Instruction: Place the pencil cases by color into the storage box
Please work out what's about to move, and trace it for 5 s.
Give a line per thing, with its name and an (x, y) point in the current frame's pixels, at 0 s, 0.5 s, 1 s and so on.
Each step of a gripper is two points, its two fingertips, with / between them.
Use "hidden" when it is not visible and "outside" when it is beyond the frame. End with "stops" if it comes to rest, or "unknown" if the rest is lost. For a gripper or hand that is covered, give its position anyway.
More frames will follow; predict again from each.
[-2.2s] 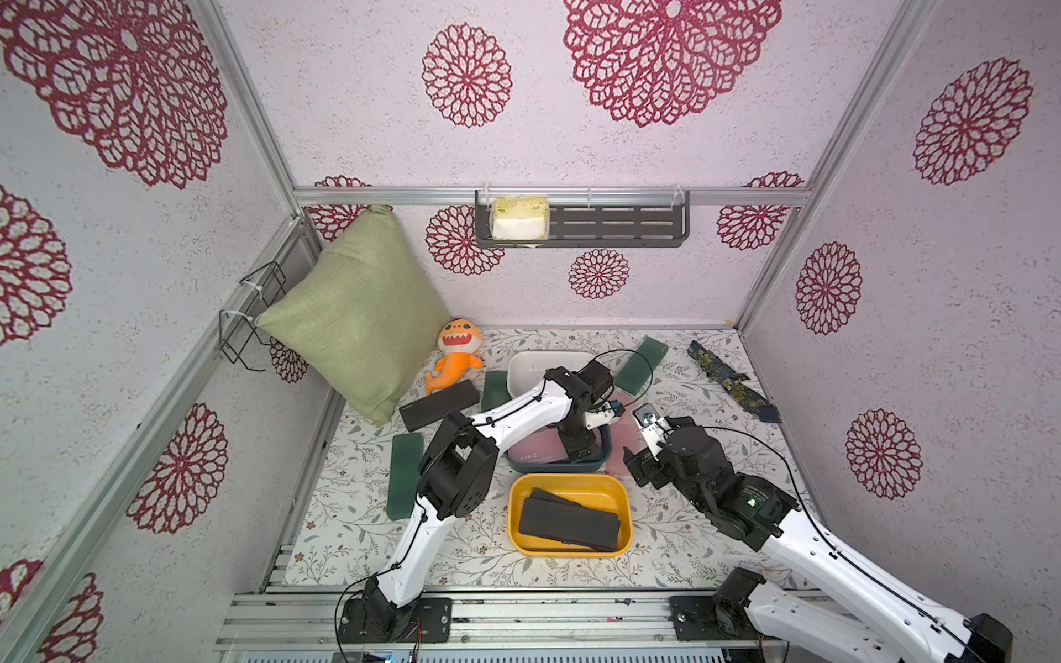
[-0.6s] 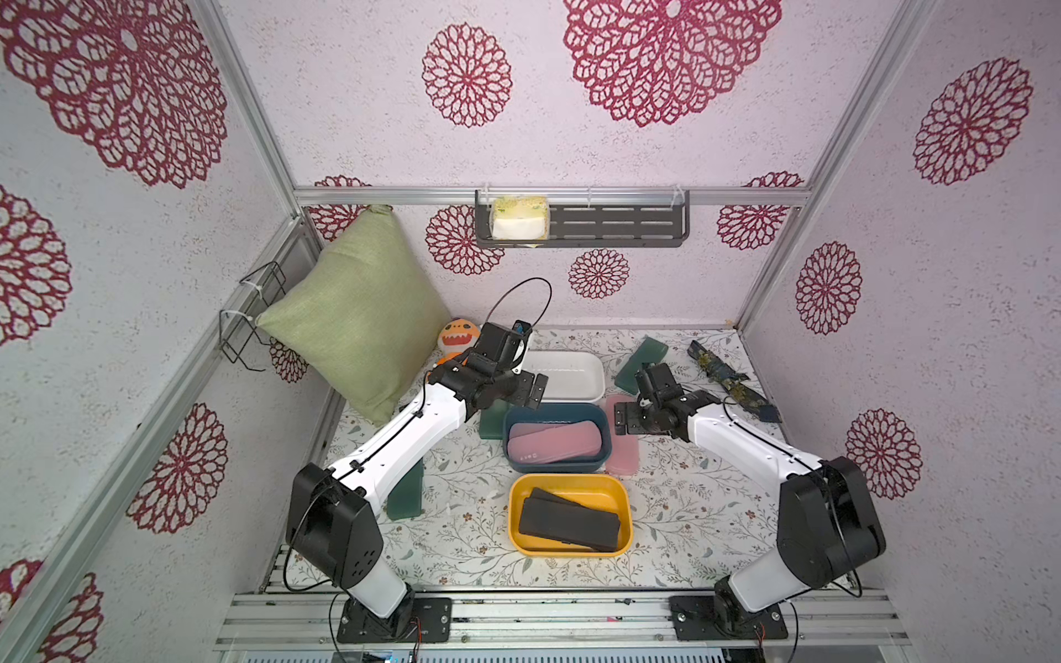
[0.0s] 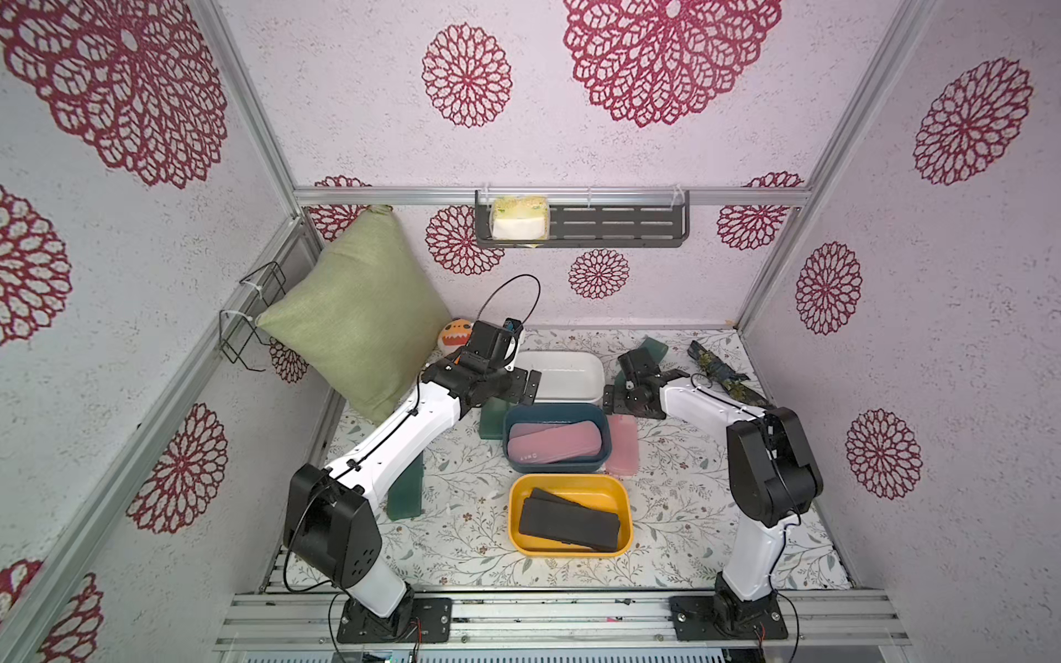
pink pencil case: (622, 434) (622, 434) (624, 435) (631, 439) (637, 443) (638, 445) (642, 441) (639, 417) (608, 407) (576, 411) (555, 438)
left gripper: (529, 403)/(539, 373) (527, 401)/(536, 371) (527, 401)/(535, 371) (528, 402)/(537, 372) (529, 404)/(537, 374) (529, 404)/(537, 375) (526, 403)/(533, 373) (517, 396)/(522, 365) (509, 392)/(511, 360) (502, 390)/(503, 357) (491, 391)/(487, 360)
right gripper: (605, 413)/(607, 386) (604, 408)/(633, 407) (605, 411)/(641, 415) (613, 418)/(653, 425) (619, 425)/(660, 434) (620, 428)/(661, 436) (624, 422)/(663, 424) (619, 410)/(654, 401) (593, 412)/(616, 391) (564, 423)/(575, 394) (542, 448)/(550, 419)

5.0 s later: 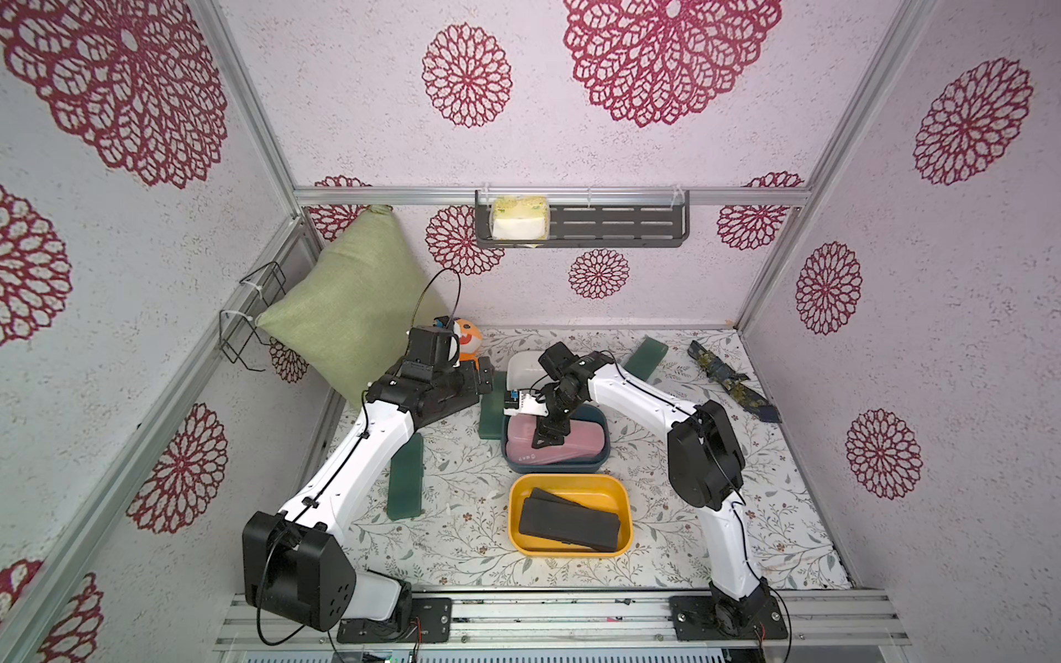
left gripper: (491, 391)/(487, 360) (487, 391)/(483, 360) (484, 394)/(482, 363) (476, 402)/(473, 371) (459, 423)/(430, 417) (442, 445)/(384, 466) (436, 453)/(377, 474) (437, 452)/(382, 470) (438, 451)/(386, 468) (438, 451)/(391, 466) (442, 451)/(397, 466)
right gripper: (542, 448)/(550, 419) (543, 454)/(550, 423) (548, 462)/(553, 429) (549, 462)/(554, 429) (555, 460)/(562, 429) (563, 458)/(571, 428) (578, 458)/(585, 426) (580, 456)/(587, 426) stops

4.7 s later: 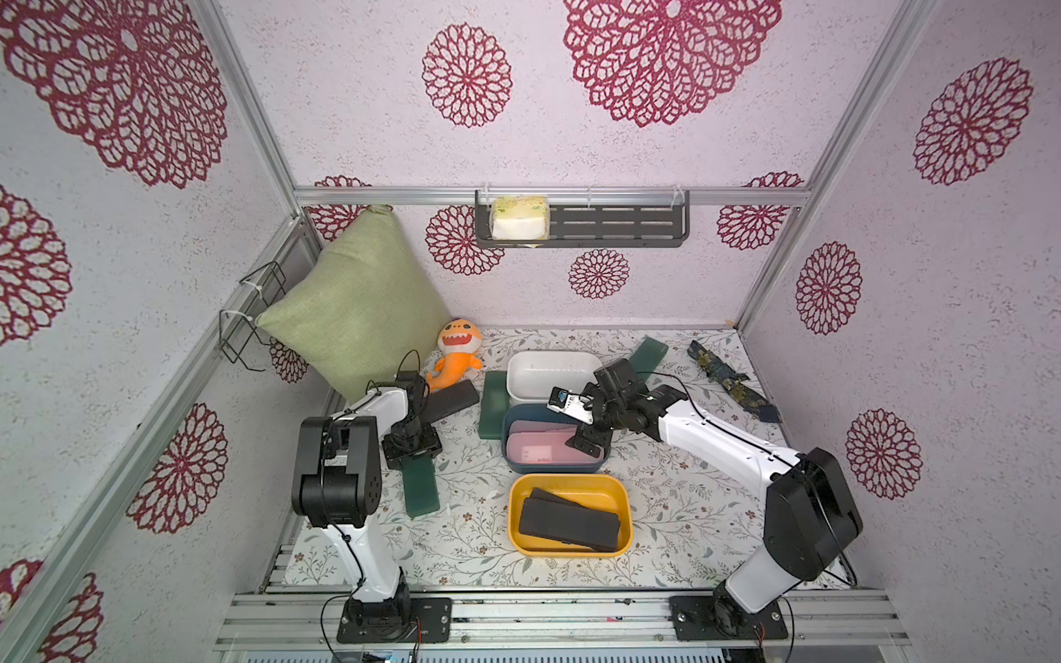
green pencil case: (418, 472) (424, 471) (433, 434) (477, 363) (519, 342) (542, 354) (548, 370) (550, 378) stops
left gripper: (438, 451)/(393, 466) (444, 451)/(400, 466) (454, 414)/(409, 428) (496, 363)/(466, 346) (527, 356)/(511, 331) (548, 369)/(540, 340) (555, 384)/(548, 355) (557, 393)/(551, 363) (559, 400)/(554, 368) stops
right gripper: (584, 454)/(590, 424) (589, 456)/(592, 424) (597, 444)/(605, 418) (617, 428)/(602, 399) (618, 429)/(603, 399) (629, 425)/(618, 395) (634, 427)/(624, 397) (637, 427)/(628, 397) stops

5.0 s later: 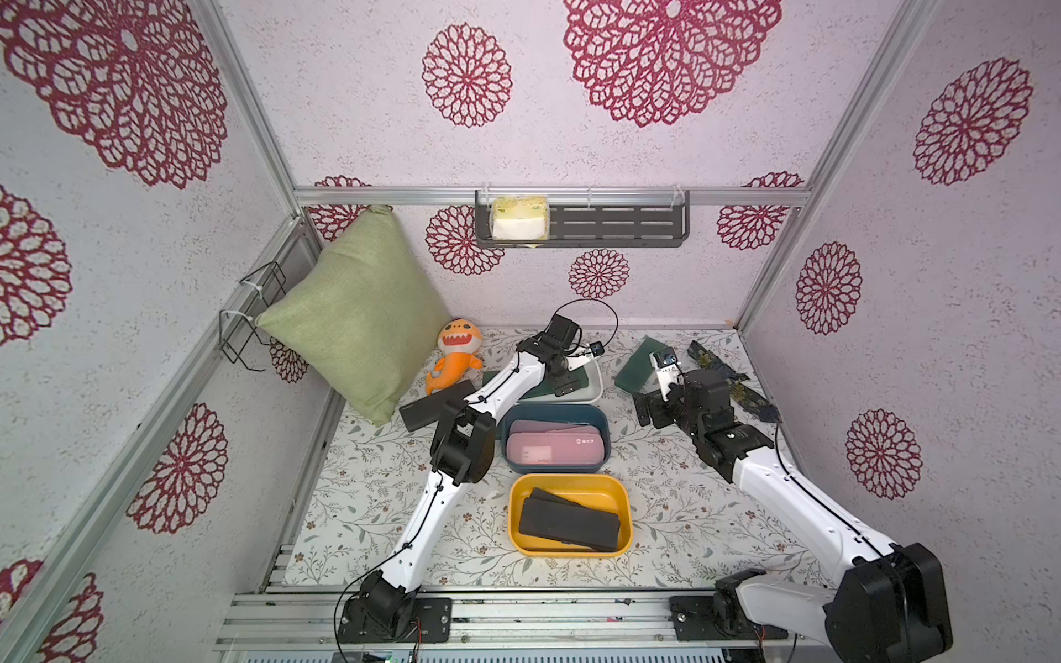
green pencil case: (642, 365) (642, 365) (642, 365) (642, 365) (642, 365) (642, 365) (642, 365) (643, 366) (639, 363) (627, 357) (608, 339)
left gripper: (564, 398)/(560, 363) (565, 396)/(564, 361) (560, 375)/(574, 351) (522, 366)/(526, 340) (504, 365)/(504, 336) (507, 366)/(506, 336) (507, 368)/(506, 338) (506, 368)/(506, 338) (504, 368)/(504, 339) (500, 369)/(498, 341) (494, 370)/(489, 341)
right gripper: (643, 424)/(635, 396) (643, 423)/(637, 394) (638, 394)/(638, 368) (623, 365)/(649, 370) (612, 349)/(654, 374) (615, 356)/(658, 382) (616, 361)/(657, 385) (620, 365)/(655, 383) (617, 365)/(652, 380) (608, 368)/(645, 371) (603, 360)/(630, 346)

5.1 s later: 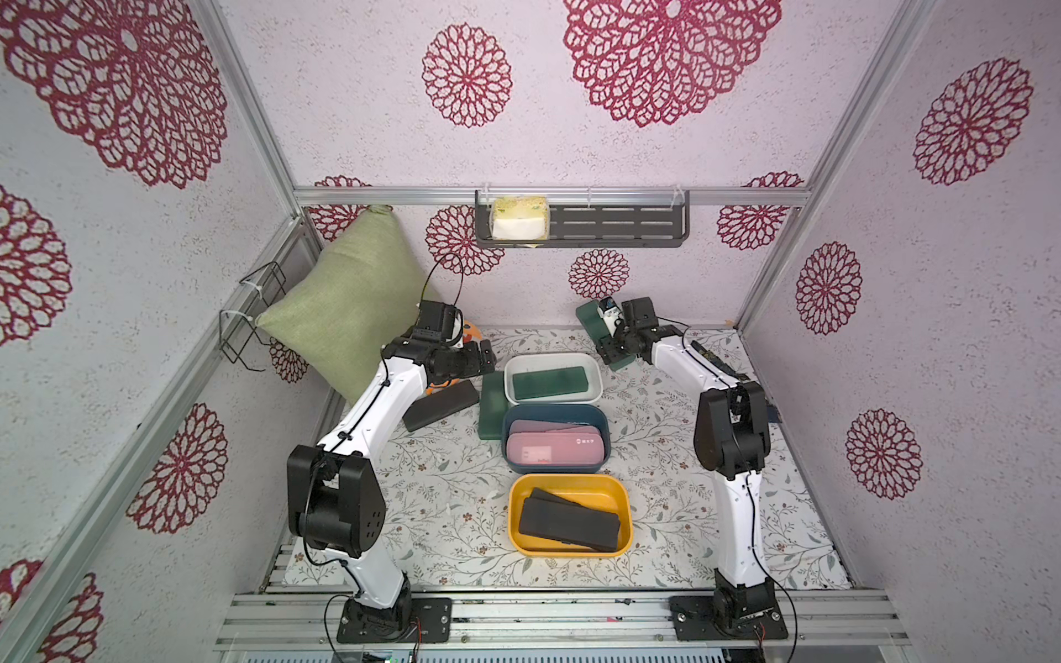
green pencil case: (603, 335) (575, 334) (556, 353) (550, 375) (552, 383) stops
left gripper: (492, 370)/(487, 341) (482, 369)/(476, 340) (473, 369)/(466, 339) (470, 369)/(464, 341) (469, 368)/(463, 340) (469, 370)/(462, 342) (468, 377)/(462, 348) (464, 386)/(462, 359) (461, 401)/(455, 374) (455, 411)/(439, 385) (449, 408)/(431, 385)
right gripper: (602, 358)/(627, 340) (592, 359)/(604, 333) (581, 375)/(588, 346) (573, 392)/(579, 363) (576, 398)/(581, 370) stops

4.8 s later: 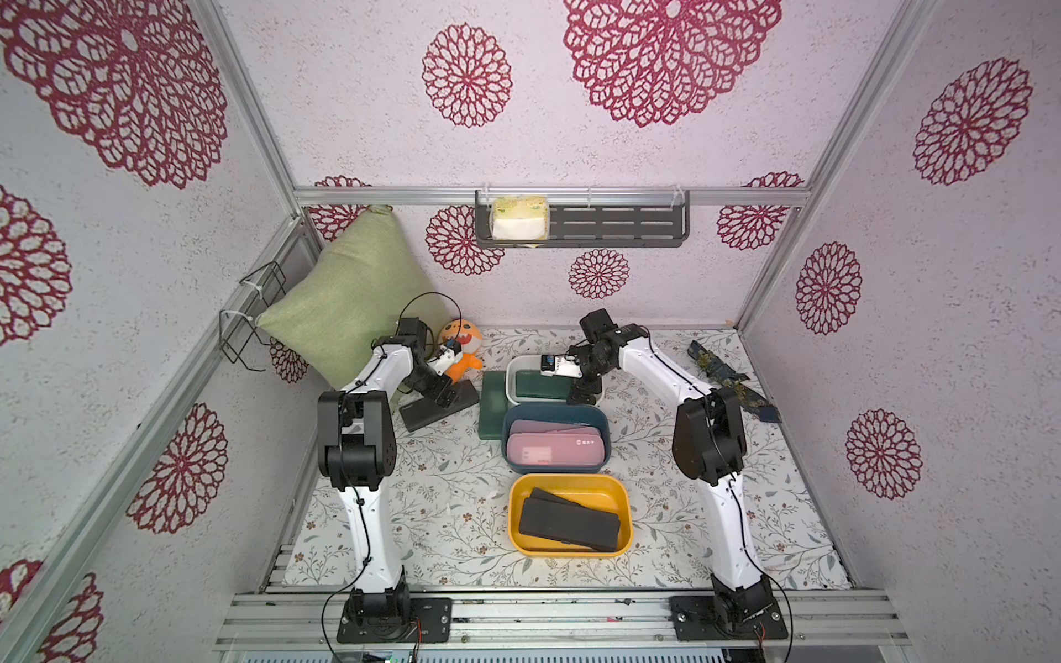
black pencil case: (439, 404) (439, 404) (439, 404) (441, 408) (441, 408) (441, 413) (442, 396) (471, 385) (518, 406) (554, 442) (568, 477)
left gripper: (449, 408)/(431, 385) (448, 409)/(430, 386) (448, 411)/(429, 386) (449, 416)/(431, 392) (451, 418)/(431, 394) (450, 422)/(430, 400) (450, 407)/(431, 384) (474, 402)/(459, 374) (517, 430)/(507, 397) (548, 467)/(545, 428) (565, 495)/(561, 459)
right gripper: (579, 403)/(584, 370) (581, 404)/(586, 371) (582, 404)/(587, 371) (585, 404)/(590, 371) (591, 400)/(599, 345) (594, 405)/(610, 342) (601, 409)/(622, 343) (610, 408)/(606, 371) (628, 402)/(613, 370) (648, 402)/(635, 365) (661, 401)/(650, 362)

